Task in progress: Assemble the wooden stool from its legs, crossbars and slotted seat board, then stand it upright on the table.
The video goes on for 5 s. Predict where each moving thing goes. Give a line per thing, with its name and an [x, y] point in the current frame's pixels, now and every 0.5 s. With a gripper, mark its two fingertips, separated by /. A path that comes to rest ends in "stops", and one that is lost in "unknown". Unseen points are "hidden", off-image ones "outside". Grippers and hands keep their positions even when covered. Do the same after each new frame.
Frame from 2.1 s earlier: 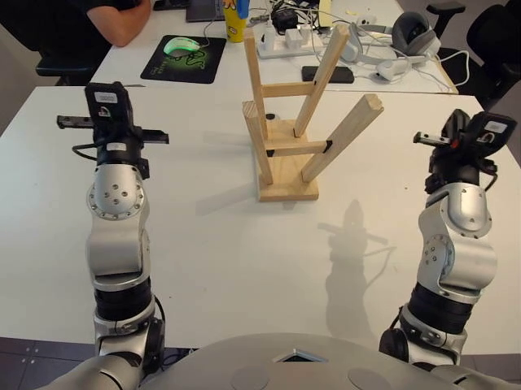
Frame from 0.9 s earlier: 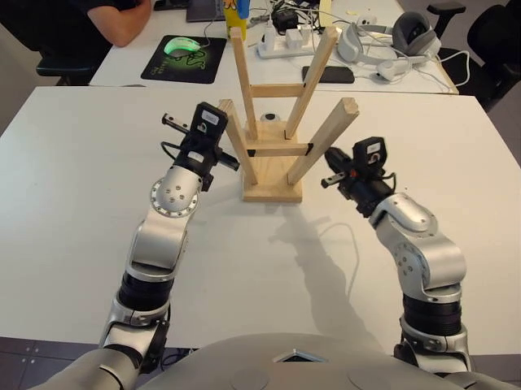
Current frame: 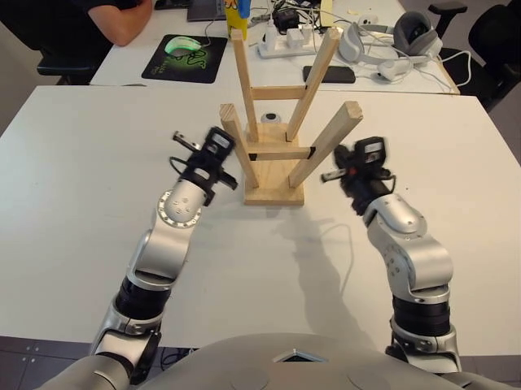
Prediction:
wooden stool: [282, 132] [287, 129] [290, 128] [291, 128] [288, 128] [285, 129] [287, 130] [288, 128] [288, 128] [266, 133] [255, 136]
left gripper: [225, 136]/[229, 138] [207, 119]/[210, 120] [193, 105]/[197, 106] [203, 106]/[207, 107] [210, 107]/[214, 109] [217, 109]/[221, 110] [220, 116]/[224, 118] [225, 119]/[229, 121] [204, 119]/[208, 120] [166, 130]/[170, 131] [156, 140]/[160, 141]
right gripper: [336, 148]/[339, 145] [400, 76]/[405, 74] [452, 18]/[457, 16] outside outside [344, 46]/[348, 45] outside [412, 0]/[417, 0] [345, 128]/[348, 126] [294, 164]/[295, 161] [290, 204]/[290, 201]

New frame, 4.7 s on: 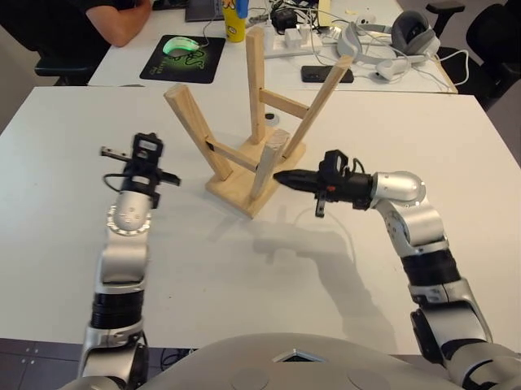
wooden stool: [256, 136] [255, 136] [258, 136] [264, 137] [246, 145] [233, 152] [237, 156] [241, 161] [257, 198] [247, 205] [246, 204]
left gripper: [151, 134]/[155, 135] [160, 144]/[164, 145] [242, 190]/[243, 193] [259, 191]/[260, 194] [234, 203]/[234, 206] [207, 205]/[207, 208] [200, 202]/[200, 205] [194, 198]/[194, 202] [195, 239]/[195, 242] [192, 216]/[192, 219] [188, 226]/[188, 229]
right gripper: [274, 178]/[274, 175] [301, 221]/[301, 218] [298, 211]/[298, 208] [290, 208]/[290, 205] [303, 201]/[303, 198] [309, 199]/[310, 195] [303, 202]/[304, 199] [297, 206]/[298, 202] [314, 248]/[315, 245] [306, 263]/[306, 260] [305, 263]/[305, 260]

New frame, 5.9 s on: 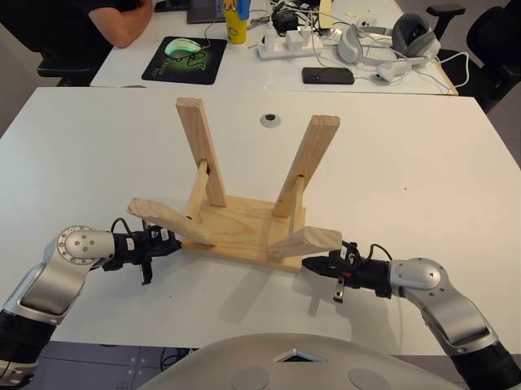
wooden stool: [243, 203] [244, 203] [245, 203] [248, 175] [250, 173] [247, 174] [239, 175] [238, 175] [236, 173] stops
left gripper: [181, 243]/[182, 246] [182, 243]/[182, 247] [182, 247]/[182, 251] [176, 232]/[176, 235] [174, 208]/[174, 211] [174, 208]/[174, 212] [164, 229]/[164, 232] [179, 229]/[179, 232] [179, 226]/[179, 229] [172, 217]/[173, 221] [175, 213]/[176, 216]
right gripper: [302, 263]/[302, 260] [303, 265]/[303, 262] [306, 266]/[306, 262] [316, 241]/[316, 237] [323, 217]/[323, 214] [321, 211]/[321, 208] [319, 231]/[319, 228] [307, 240]/[307, 237] [291, 240]/[291, 236] stops

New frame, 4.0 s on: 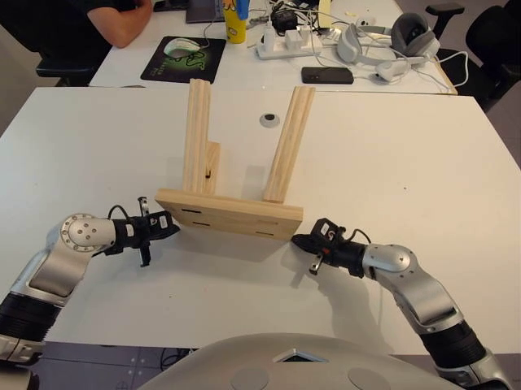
wooden stool: [236, 173] [236, 171] [235, 171] [235, 171] [239, 174] [263, 175] [258, 166] [258, 163] [260, 158] [262, 137] [261, 124]
left gripper: [179, 227]/[180, 230] [172, 218]/[173, 221] [175, 213]/[176, 216] [176, 212]/[177, 215] [179, 218]/[180, 221] [181, 206]/[182, 209] [178, 204]/[179, 207] [176, 202]/[176, 206] [172, 192]/[172, 196] [168, 165]/[168, 168] [166, 149]/[166, 152]
right gripper: [291, 240]/[291, 236] [289, 239]/[290, 236] [288, 238]/[289, 235] [288, 237]/[289, 234] [296, 238]/[297, 235] [305, 253]/[306, 250] [314, 240]/[315, 237] [320, 236]/[321, 233] [324, 229]/[325, 226] [332, 208]/[332, 205] [338, 189]/[338, 186]

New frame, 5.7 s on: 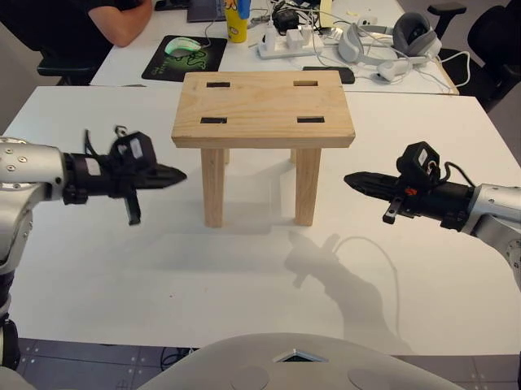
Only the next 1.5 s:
left gripper: [186, 175]/[186, 178] [103, 71]/[107, 71] [129, 44]/[133, 44] [154, 47]/[158, 47]
right gripper: [344, 180]/[344, 177] [386, 116]/[389, 114] [399, 73]/[403, 72] [400, 83]/[404, 82]

